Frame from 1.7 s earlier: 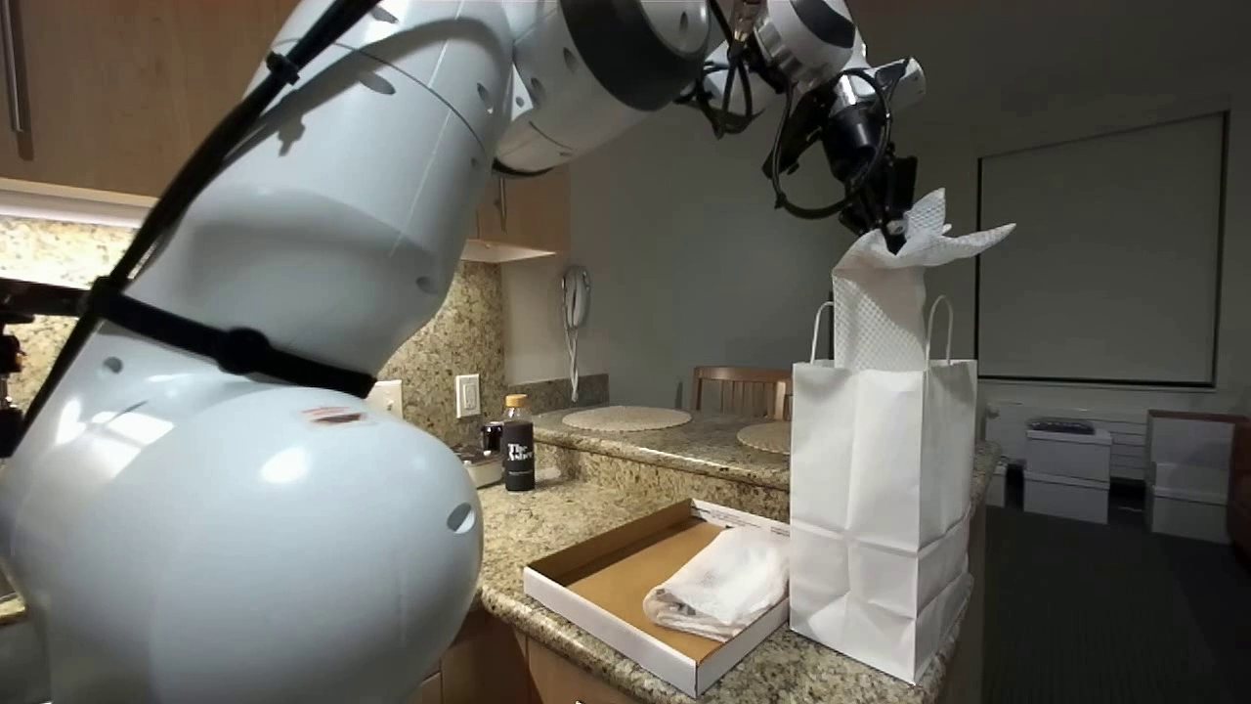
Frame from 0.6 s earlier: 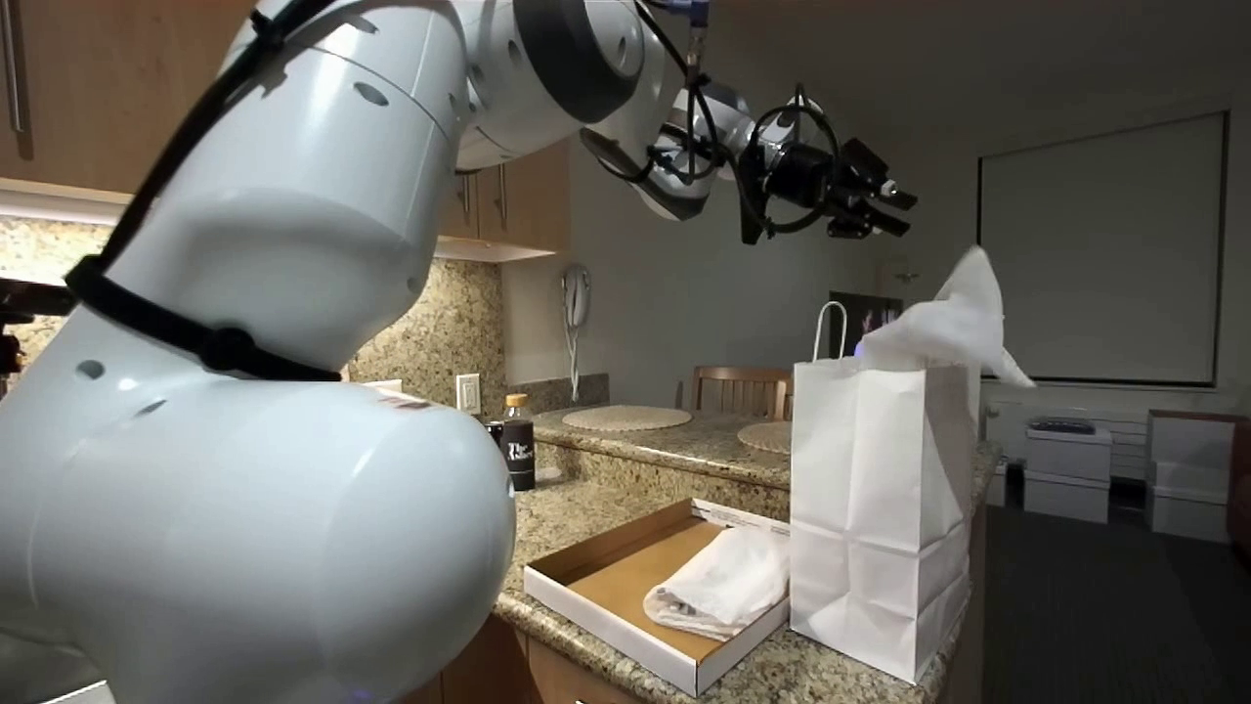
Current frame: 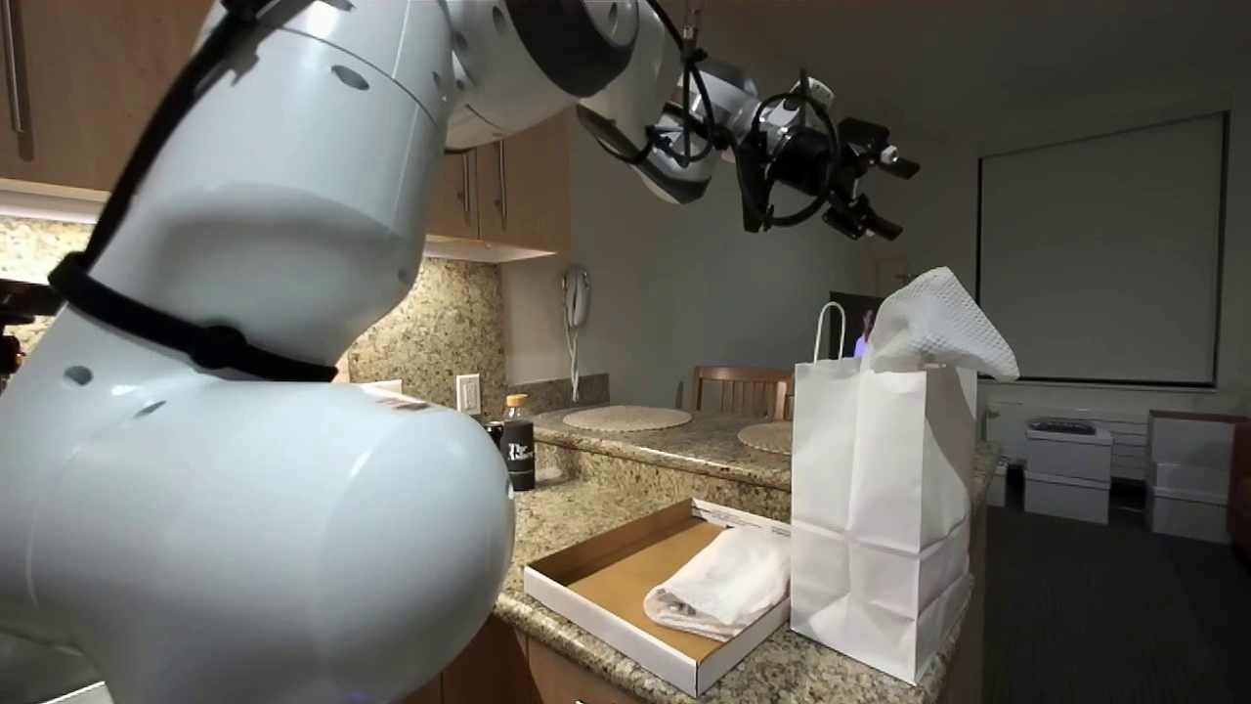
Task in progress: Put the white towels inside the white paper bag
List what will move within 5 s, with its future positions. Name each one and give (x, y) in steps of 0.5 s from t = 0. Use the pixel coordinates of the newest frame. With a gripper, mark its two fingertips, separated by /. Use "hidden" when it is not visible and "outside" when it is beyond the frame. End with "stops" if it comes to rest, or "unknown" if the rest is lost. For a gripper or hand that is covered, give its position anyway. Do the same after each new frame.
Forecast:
white textured paper towel: (930, 340) (930, 340) (930, 340) (925, 341) (919, 342) (909, 338) stops
gripper: (914, 172)/(901, 228) (971, 213)/(940, 258) (1041, 271)/(1008, 295) (1031, 372)/(1016, 375) (985, 398)/(991, 395) (934, 338)/(939, 326) (886, 314)/(878, 300) (848, 270)/(841, 263) (799, 226)/(797, 224) (933, 221)/(921, 206) (1055, 278)/(1045, 250)

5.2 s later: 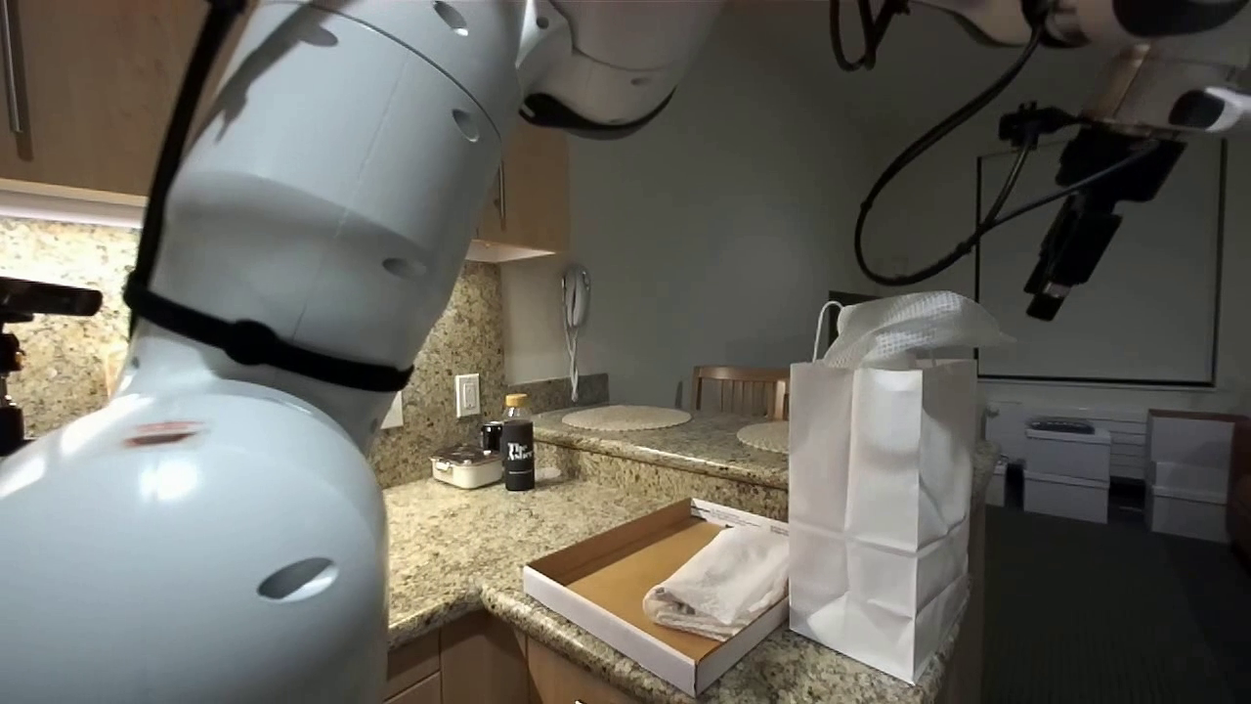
white textured paper towel: (907, 338) (898, 344) (900, 344) (902, 344) (904, 344) (901, 344) (902, 348) (920, 358) (925, 364) (920, 367) (897, 373)
gripper: (1038, 318)/(1035, 298) (970, 346)/(973, 351) (933, 315)/(931, 319) (928, 281)/(925, 272) (1009, 314)/(1018, 316) (976, 346)/(979, 372) (959, 324)/(961, 338) (955, 265)/(958, 261) (989, 285)/(994, 286) (990, 355)/(997, 374) (954, 361)/(959, 387)

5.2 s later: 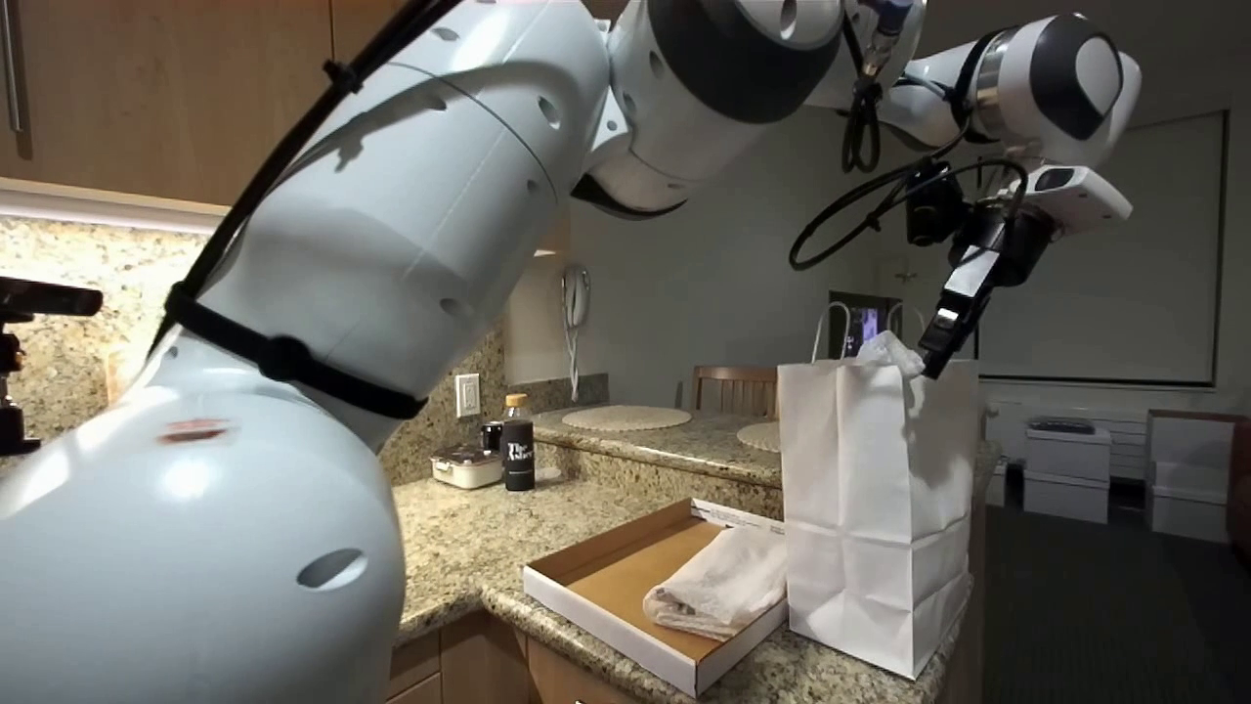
gripper: (930, 353)/(930, 377) (928, 304)/(901, 322) (918, 210)/(879, 222) (832, 169)/(793, 177) (736, 206)/(694, 217) (705, 273)/(663, 277) (690, 336)/(645, 340) (685, 336)/(640, 340) (677, 379)/(629, 383) (695, 455)/(649, 453) (701, 485)/(656, 483)

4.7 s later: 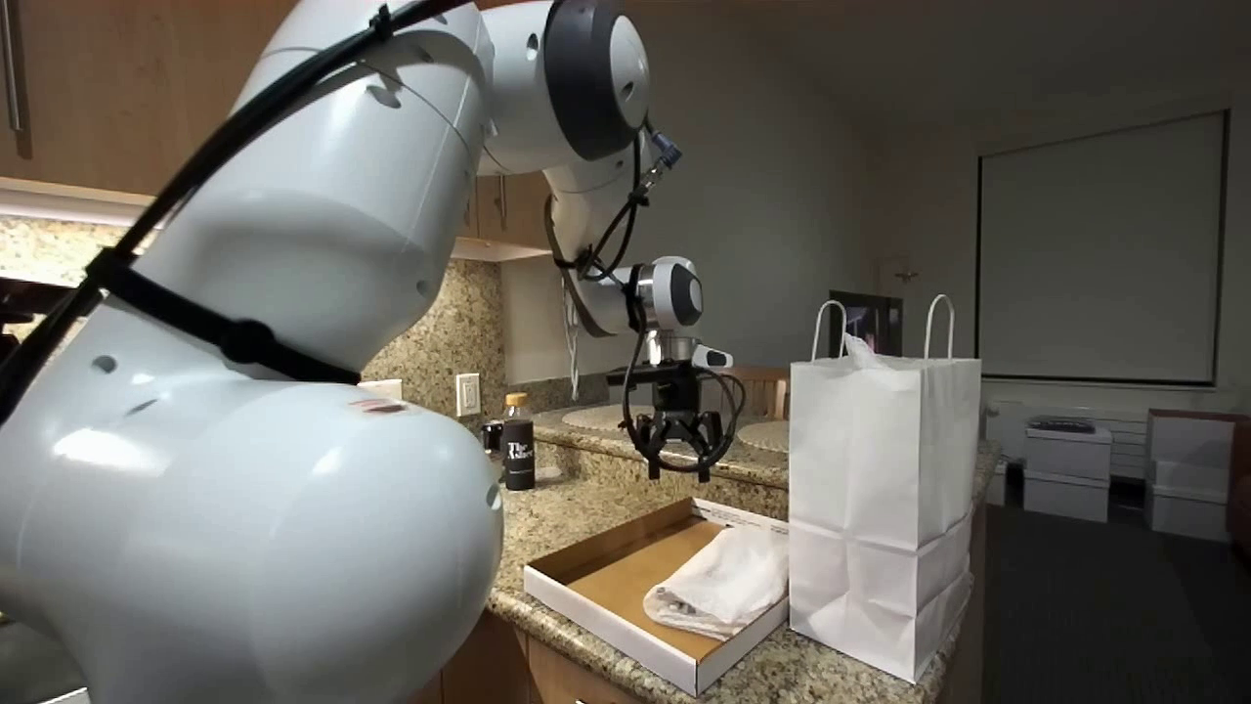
white textured paper towel: (872, 387) (872, 387) (872, 387) (872, 387) (872, 387) (874, 387) (880, 387) (903, 389) stops
white folded towel: (725, 583) (725, 583) (725, 583) (725, 583) (724, 584) (720, 586) (717, 589) (717, 551) (712, 509) (695, 463) (734, 364)
white paper bag: (882, 510) (882, 510) (882, 510) (882, 510) (882, 511) (884, 512) (888, 514) (905, 518) stops
gripper: (703, 481)/(657, 479) (700, 494)/(655, 492) (714, 555)/(668, 552) (743, 574)/(695, 573) (738, 581)/(686, 577) (719, 587)/(690, 582) (697, 579)/(692, 578) (718, 523)/(713, 520) (703, 466)/(698, 464) (684, 426)/(678, 425) (685, 343)/(679, 342)

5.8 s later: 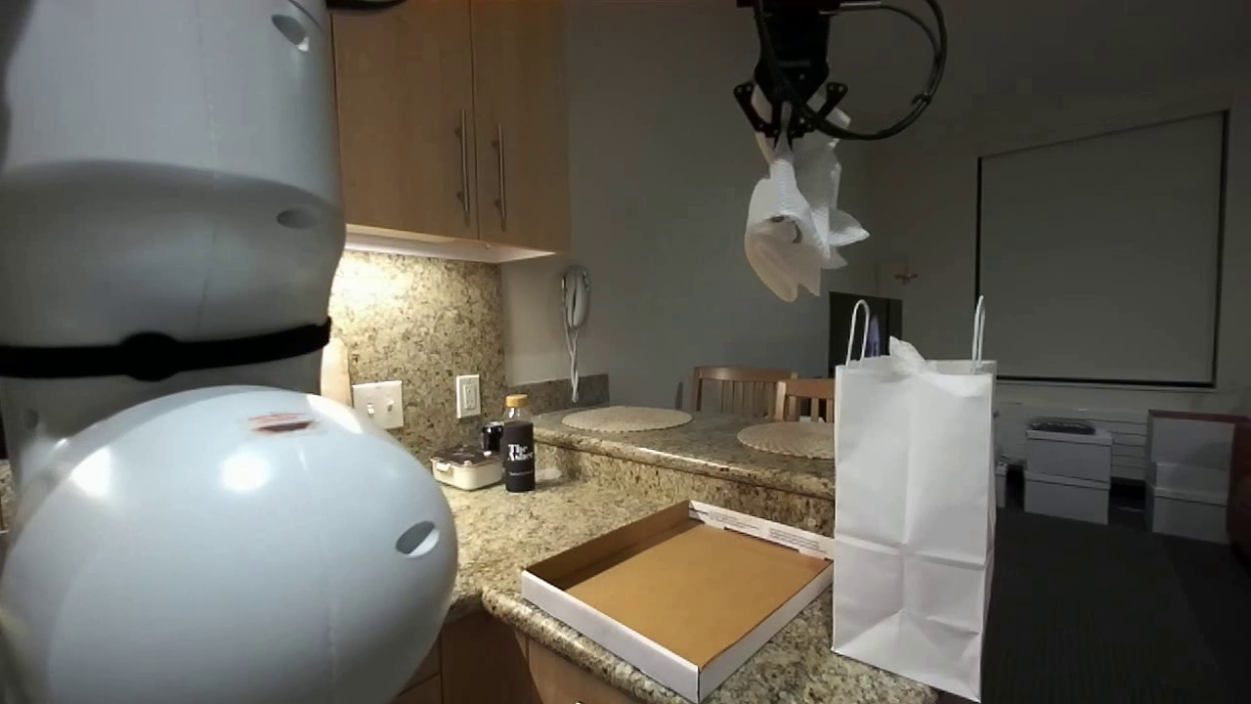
white folded towel: (798, 207) (857, 239) (917, 272) (922, 294) (919, 314) (895, 314) (879, 309) (864, 306) (877, 313) (889, 333) (887, 353)
gripper: (787, 170)/(780, 170) (880, 170)/(873, 169) (906, 231)/(900, 230) (927, 274)/(920, 274) (915, 311)/(908, 311) (878, 307)/(871, 307) (868, 295)/(861, 295) (876, 320)/(870, 320) (901, 327)/(894, 326) (910, 365)/(903, 364) (920, 392)/(903, 390)

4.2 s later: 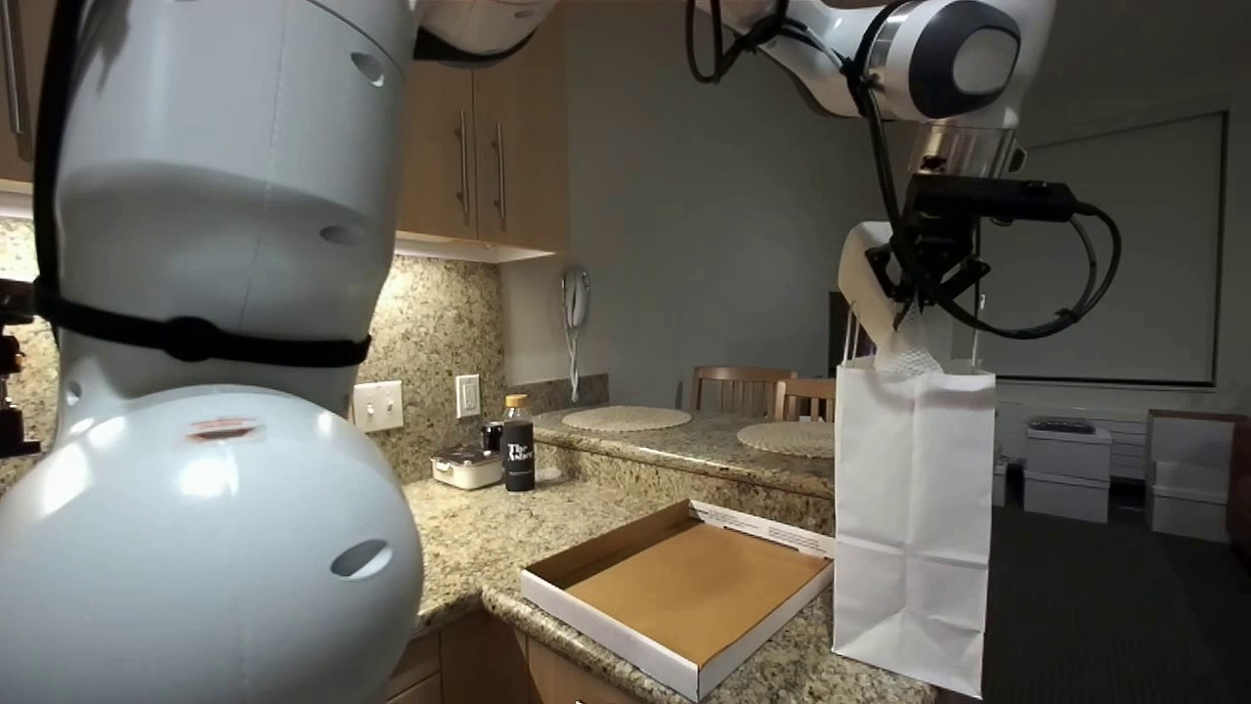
white folded towel: (887, 317) (889, 344) (886, 358) (900, 362) (898, 362) (897, 362) (897, 369) (897, 382) stops
gripper: (908, 332)/(901, 332) (911, 382)/(904, 381) (927, 390)/(895, 386) (943, 350)/(872, 344) (893, 287)/(822, 277) (892, 268)/(827, 253) (931, 326)/(862, 313) (938, 390)/(883, 380) (923, 407)/(899, 404) (935, 354)/(878, 351) (923, 259)/(839, 262)

